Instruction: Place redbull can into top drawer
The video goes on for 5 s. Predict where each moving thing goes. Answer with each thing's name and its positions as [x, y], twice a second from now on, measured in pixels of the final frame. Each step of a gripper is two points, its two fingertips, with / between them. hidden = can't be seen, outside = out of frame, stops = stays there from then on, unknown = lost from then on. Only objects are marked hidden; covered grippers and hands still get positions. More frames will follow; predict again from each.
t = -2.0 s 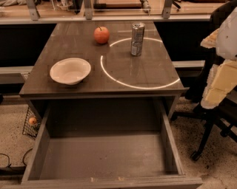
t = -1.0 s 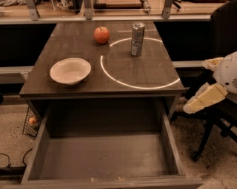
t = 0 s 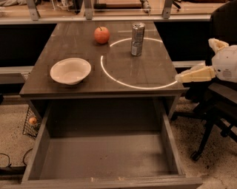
robot gripper: [177, 78]/[210, 41] [172, 76]/[205, 40] [158, 69]/[186, 38] [144, 60]/[168, 32] [136, 54]/[160, 29] [130, 49]/[156, 28] [126, 46]/[153, 28] [125, 43]/[148, 29] [127, 39]/[142, 30] [127, 37]/[137, 31] [125, 36]/[135, 30]

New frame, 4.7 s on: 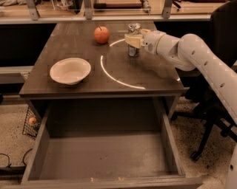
silver Red Bull can: [134, 40] [133, 38] [136, 35] [146, 35] [164, 51] [185, 75] [192, 97] [180, 105] [159, 115] [135, 128] [117, 135]
robot gripper: [126, 37]/[136, 31] [125, 35]/[135, 29] [126, 32]/[137, 26] [135, 31]/[148, 24] [152, 49]/[166, 39] [172, 76]/[188, 62] [179, 100]/[194, 84] [168, 107]/[182, 92] [149, 118]/[161, 103] [125, 132]/[136, 116] [107, 139]/[116, 123]

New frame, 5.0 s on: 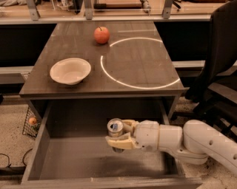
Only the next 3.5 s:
silver Red Bull can: [117, 135] [106, 133] [96, 131] [89, 130] [86, 131] [83, 132] stops
robot gripper: [107, 139]/[116, 123] [96, 137]/[104, 122] [86, 135]/[94, 121] [79, 135]/[87, 121] [76, 136]/[83, 122] [74, 138]/[80, 124] stops

